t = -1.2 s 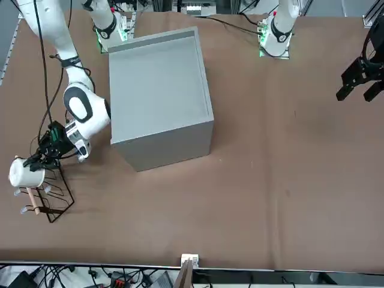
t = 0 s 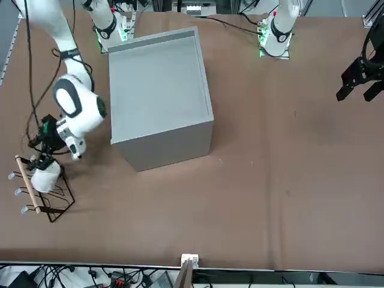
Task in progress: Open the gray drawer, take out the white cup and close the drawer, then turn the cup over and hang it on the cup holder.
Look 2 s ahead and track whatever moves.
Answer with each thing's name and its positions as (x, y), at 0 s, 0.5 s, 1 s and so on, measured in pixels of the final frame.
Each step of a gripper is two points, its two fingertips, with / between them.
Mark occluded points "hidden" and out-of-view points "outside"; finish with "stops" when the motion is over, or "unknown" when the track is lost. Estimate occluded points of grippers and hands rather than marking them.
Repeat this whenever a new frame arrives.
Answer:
left gripper: (34, 168)/(53, 166) (17, 148)/(64, 130) (10, 122)/(55, 103) (6, 97)/(32, 88) (21, 85)/(46, 83)

